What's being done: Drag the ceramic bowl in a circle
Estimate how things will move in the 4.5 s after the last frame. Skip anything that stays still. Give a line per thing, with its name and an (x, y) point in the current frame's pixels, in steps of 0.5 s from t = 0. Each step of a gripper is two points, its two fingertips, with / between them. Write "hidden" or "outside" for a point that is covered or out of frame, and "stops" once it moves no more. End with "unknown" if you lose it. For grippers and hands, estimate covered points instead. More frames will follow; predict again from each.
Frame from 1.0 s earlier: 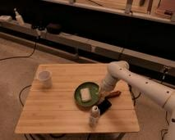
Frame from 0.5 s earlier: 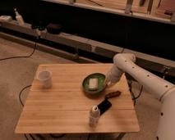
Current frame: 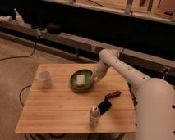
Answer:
green ceramic bowl: (82, 80) (70, 89) (63, 97) (73, 101) (87, 93) (90, 84) (80, 79) (62, 88) (60, 101) (74, 105)
white rectangular sponge: (80, 80) (69, 89) (61, 98) (70, 102) (84, 94) (88, 84) (79, 79) (60, 89) (58, 102) (71, 106)
robot's right gripper: (94, 84)/(91, 83) (80, 87)/(77, 87) (76, 95)/(73, 96) (90, 100)/(86, 100) (103, 94)/(100, 93) (104, 86)/(101, 85) (93, 79)/(91, 78) (76, 87)/(73, 87) (76, 97)/(73, 98) (91, 103)/(87, 103)

